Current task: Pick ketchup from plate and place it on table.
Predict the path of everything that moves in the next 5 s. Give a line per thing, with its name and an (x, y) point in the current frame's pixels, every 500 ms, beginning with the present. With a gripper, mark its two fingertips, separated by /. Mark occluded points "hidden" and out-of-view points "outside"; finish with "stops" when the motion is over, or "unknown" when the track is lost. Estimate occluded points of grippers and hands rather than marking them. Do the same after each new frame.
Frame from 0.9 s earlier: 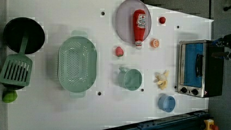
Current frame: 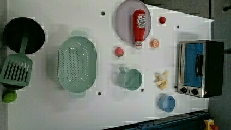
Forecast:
red ketchup bottle: (139, 27) (139, 27) (139, 27) (139, 27) (138, 27) (138, 25) (141, 24) (160, 24) (164, 37) (164, 53) (163, 69)
black robot gripper: outside outside outside (144, 31)/(154, 36) (135, 29)/(144, 33) (132, 29)/(140, 31) (135, 28)/(143, 30) (155, 27)/(163, 30) (159, 39)/(167, 42) (159, 54)/(167, 57) (158, 70)/(166, 72)

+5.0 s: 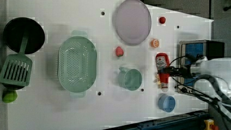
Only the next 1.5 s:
red ketchup bottle: (163, 70) (153, 72) (151, 73) (151, 73)
black robot gripper: (158, 71)/(166, 74) (149, 70)/(157, 74) (159, 67)/(169, 73) (214, 54)/(222, 68)

